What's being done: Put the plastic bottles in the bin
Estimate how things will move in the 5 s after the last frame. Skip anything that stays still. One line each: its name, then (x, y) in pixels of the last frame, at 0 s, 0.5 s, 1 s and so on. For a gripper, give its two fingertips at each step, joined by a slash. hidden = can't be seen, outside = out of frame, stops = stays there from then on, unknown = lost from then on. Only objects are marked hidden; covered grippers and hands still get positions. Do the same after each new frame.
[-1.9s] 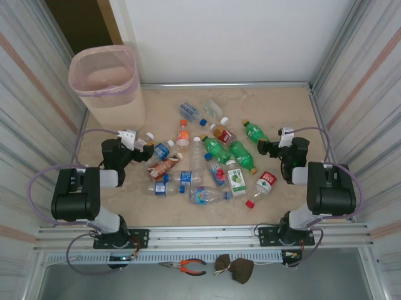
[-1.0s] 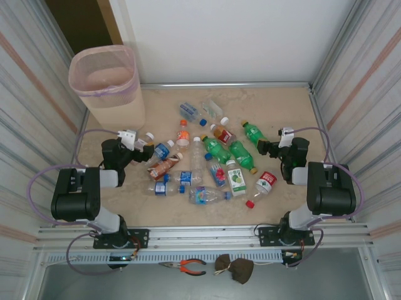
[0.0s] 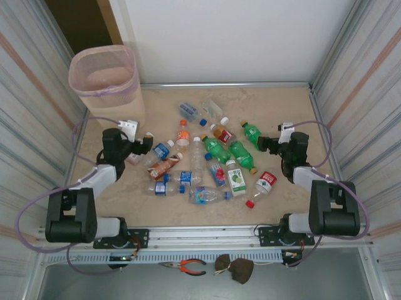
clear bottle with pale pink label: (139, 149) (139, 149) (139, 149) (140, 149) (140, 149) (140, 149) (141, 151) (141, 146) (133, 124) (118, 70) (116, 56)
robot's left gripper: (130, 131)/(150, 137) (134, 133)/(149, 138) (137, 135)/(150, 140) (140, 141)/(152, 147) (141, 140)/(152, 147) (136, 138)/(150, 146) (138, 147)/(150, 154) (138, 143)/(148, 149) (128, 121)/(140, 127) (109, 72)/(125, 78) (107, 49)/(122, 52)
robot's right gripper: (262, 136)/(282, 135) (260, 134)/(280, 132) (257, 136)/(277, 133) (256, 135)/(277, 132) (256, 135)/(277, 131) (257, 134)/(277, 131) (256, 135)/(277, 131) (256, 135)/(276, 131) (256, 133)/(277, 129) (257, 129)/(279, 125) (260, 130)/(283, 125)

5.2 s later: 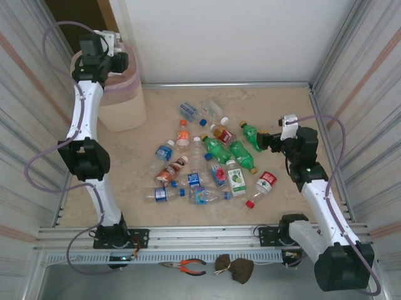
pink plastic bin: (109, 85) (109, 85) (112, 90) (112, 96) (113, 102) (113, 107) stops
clear bottle with pale pink label: (117, 56) (116, 70) (116, 86) hidden hidden hidden hidden hidden hidden hidden hidden
robot's left gripper: (108, 56)/(123, 57) (111, 76)/(124, 77) (114, 95)/(127, 95) (114, 115)/(127, 115) (111, 112)/(125, 113) (112, 110)/(125, 110) (112, 115)/(129, 116) (105, 96)/(124, 96) (110, 92)/(128, 92) (119, 92)/(135, 93) (123, 93)/(137, 93)
robot's right gripper: (261, 131)/(283, 126) (259, 132)/(281, 127) (253, 135)/(274, 129) (251, 134)/(272, 128) (251, 134)/(272, 128) (252, 134)/(274, 128) (252, 136)/(274, 129) (253, 129)/(274, 124) (256, 126)/(273, 125) (252, 139)/(269, 137) (251, 146)/(265, 145)

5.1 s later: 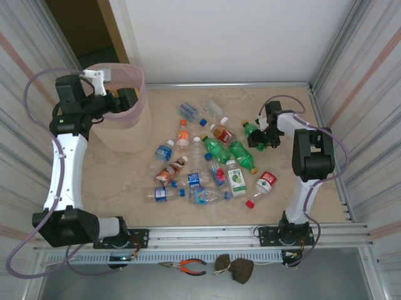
green bottle with yellow cap: (254, 136) (254, 128) (247, 104) (234, 97) (226, 103) (218, 106) (213, 104) (208, 101) (177, 85) (135, 77) (120, 87)
robot's left gripper: (124, 93)/(138, 93) (131, 93)/(143, 92) (161, 87)/(173, 94) (198, 89)/(207, 105) (216, 89)/(222, 111) (228, 100)/(227, 122) (227, 105)/(225, 123) (222, 103)/(222, 120) (182, 78)/(192, 91) (122, 69)/(137, 74) (114, 87)/(126, 89)
robot's right gripper: (251, 146)/(265, 145) (253, 141)/(265, 140) (242, 118)/(253, 116) (226, 112)/(235, 106) (217, 119)/(223, 108) (211, 129)/(214, 116) (210, 132)/(212, 118) (213, 136)/(220, 114) (222, 133)/(236, 112) (225, 131)/(242, 112) (224, 130)/(242, 112)

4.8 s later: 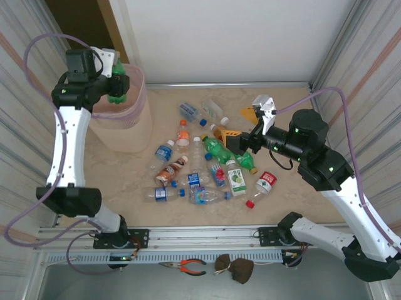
green bottle with yellow cap: (117, 81) (125, 96) hidden hidden hidden hidden hidden hidden hidden hidden hidden
clear square bottle with white cap: (214, 111) (214, 111) (214, 111) (214, 111) (214, 111) (214, 111) (214, 111) (214, 111) (215, 110) (215, 102) (217, 86)
robot's left gripper: (112, 78)/(126, 81) (122, 100)/(133, 101) (129, 115)/(140, 116) (129, 126)/(143, 127) (125, 118)/(141, 119) (120, 103)/(138, 104) (113, 97)/(132, 99) (112, 95)/(132, 97) (121, 97)/(138, 99) (124, 95)/(139, 97) (133, 86)/(147, 91)
robot's right gripper: (224, 131)/(241, 112) (225, 130)/(243, 113) (227, 131)/(245, 114) (227, 130)/(245, 114) (227, 130)/(245, 114) (229, 120)/(248, 112) (222, 113)/(236, 107) (215, 115)/(227, 109) (215, 118)/(223, 113) (217, 115)/(224, 111) (217, 92)/(225, 88)

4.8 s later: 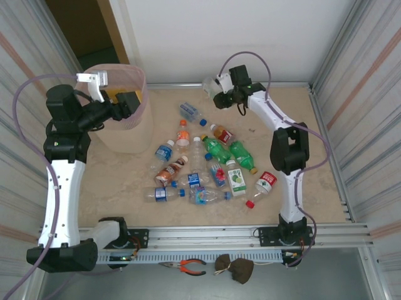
clear square bottle with white cap: (216, 91) (218, 79) (223, 74) (220, 79) (218, 87) (219, 90) (214, 91) (181, 87) (147, 83) (121, 82) (124, 91)
robot's left gripper: (127, 91)/(140, 94) (150, 80)/(163, 91) (175, 73)/(185, 90) (204, 71)/(209, 93) (218, 84)/(216, 102) (218, 87)/(217, 100) (219, 89)/(219, 101) (169, 60)/(175, 67) (115, 65)/(123, 66) (116, 83)/(124, 84) (126, 102)/(133, 102)
robot's right gripper: (217, 101)/(224, 97) (218, 89)/(226, 86) (227, 87)/(233, 81) (223, 99)/(226, 89) (223, 107)/(225, 94) (224, 108)/(226, 95) (225, 116)/(231, 93) (236, 117)/(249, 94) (235, 116)/(247, 95) stops

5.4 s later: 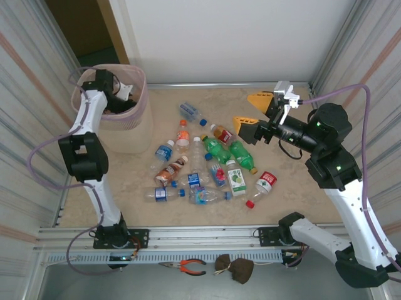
clear bottle with red label and cap: (262, 188) (262, 188) (262, 188) (262, 188) (262, 188) (262, 188) (262, 188) (262, 188) (263, 187) (265, 185) (271, 162)
robot's left gripper: (136, 115)/(142, 115) (138, 128)/(144, 128) (133, 126)/(145, 124) (126, 110)/(139, 110) (121, 93)/(136, 94) (122, 90)/(136, 91) (121, 91)/(136, 93) (123, 87)/(137, 89) (122, 88)/(136, 90) (124, 87)/(137, 89) (128, 80)/(139, 83)
robot's right gripper: (236, 117)/(249, 98) (236, 117)/(250, 99) (236, 114)/(252, 100) (245, 114)/(263, 109) (255, 136)/(274, 142) (254, 180)/(270, 191) (253, 190)/(269, 202) (252, 188)/(266, 200) (253, 187)/(263, 197) (257, 184)/(268, 193) (259, 159)/(273, 160)

